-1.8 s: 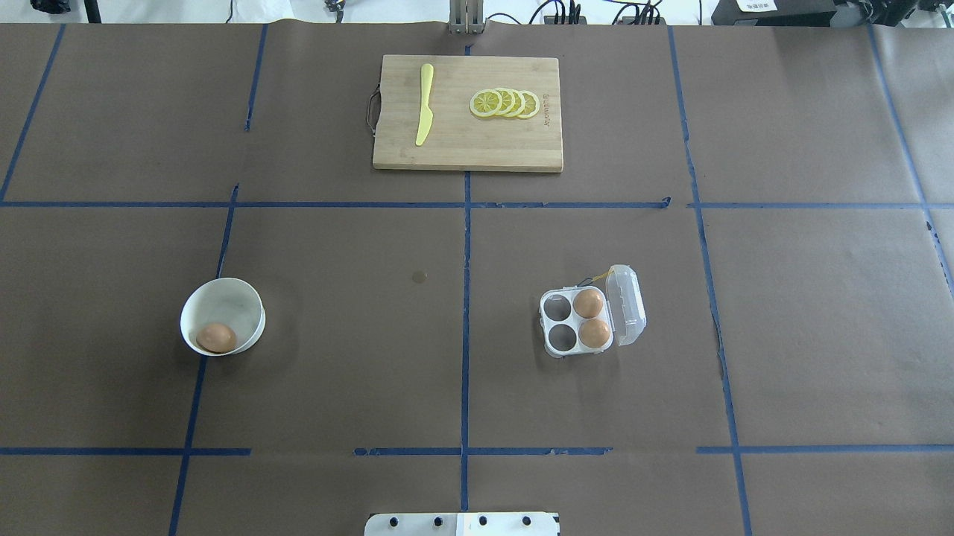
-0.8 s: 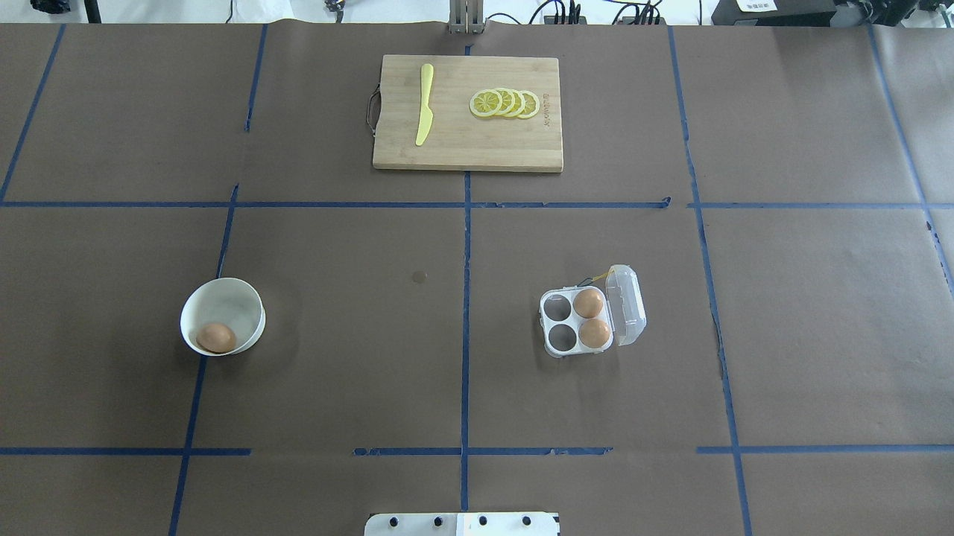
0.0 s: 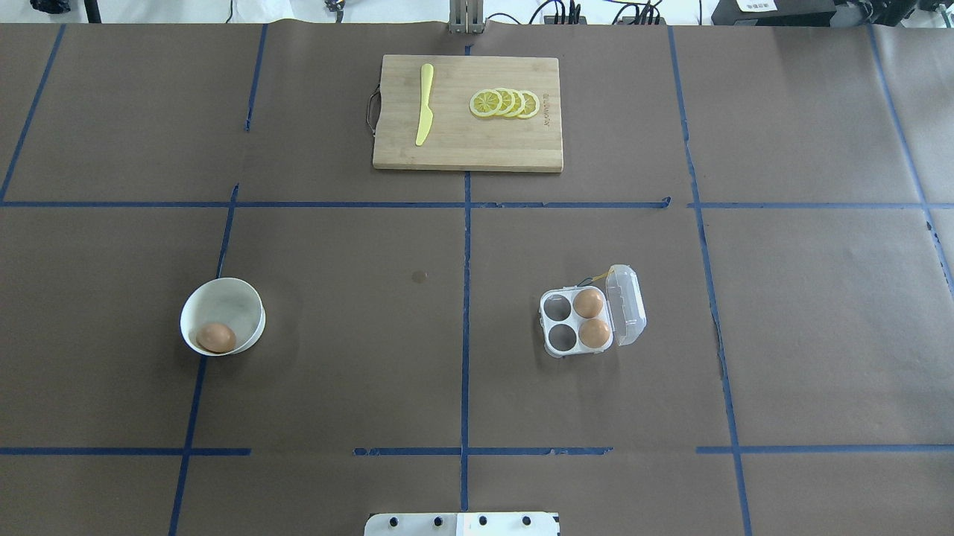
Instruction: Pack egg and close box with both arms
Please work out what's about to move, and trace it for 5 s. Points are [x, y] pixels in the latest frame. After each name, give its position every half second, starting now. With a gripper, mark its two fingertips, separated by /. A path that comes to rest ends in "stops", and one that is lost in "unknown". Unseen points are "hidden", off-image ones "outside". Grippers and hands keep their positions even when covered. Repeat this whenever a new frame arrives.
robot's left gripper: outside outside/[29, 151] [140, 191]/[163, 225] [219, 268]/[235, 299] [194, 296]/[207, 328] [193, 299]/[206, 330] [200, 306]/[212, 337] [213, 313]/[224, 343] [222, 310]/[233, 340] [220, 315]/[231, 346] [226, 325]/[235, 353]

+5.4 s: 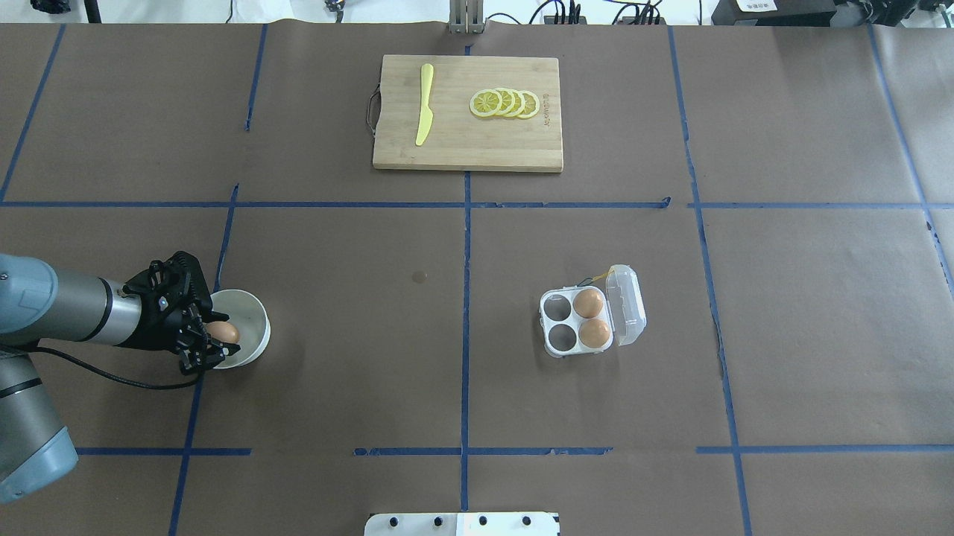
brown egg: [221, 333] [284, 288] [348, 243] [435, 243] [517, 264] [560, 291] [564, 302] [569, 313] [569, 322] [566, 331] [563, 337]
robot's left gripper: [227, 319]/[236, 346] [239, 276]/[250, 304] [333, 232]/[348, 256] [443, 224]/[461, 247] [529, 265]/[554, 284] [553, 291]/[579, 309] [561, 306]/[587, 324] [560, 307]/[589, 325] [549, 301]/[596, 331] [526, 265]/[571, 295] [365, 196]/[409, 223]

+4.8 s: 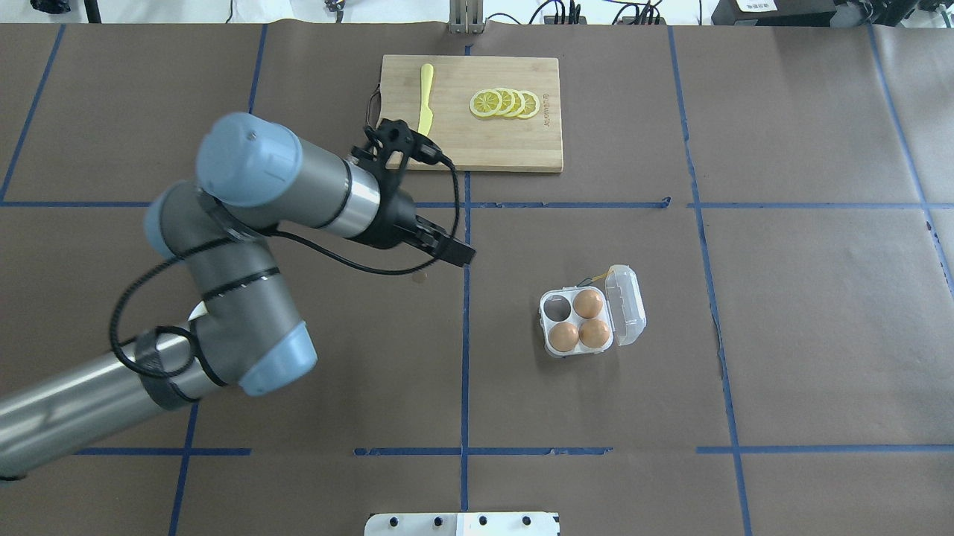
robot's left gripper: [431, 231]/[474, 257] [250, 124]/[299, 158] outside/[29, 101] outside outside outside outside outside outside outside outside
robot's right gripper: outside outside outside outside outside [855, 256]/[890, 252] [706, 285]/[706, 285] [578, 286]/[578, 286] [593, 260]/[610, 264] [683, 237]/[740, 235] [882, 242]/[943, 229]

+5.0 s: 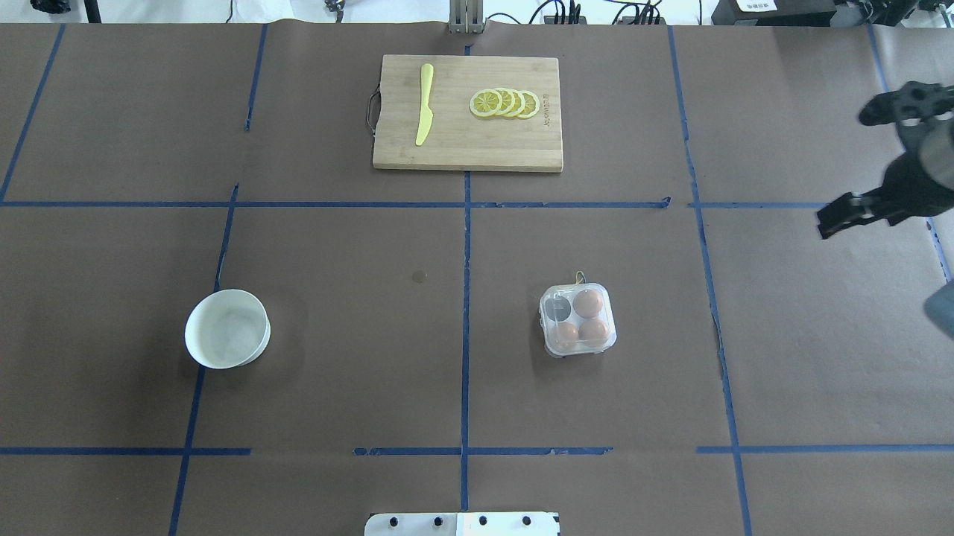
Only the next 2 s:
robot's right gripper: [865, 241]/[926, 227] outside outside outside outside

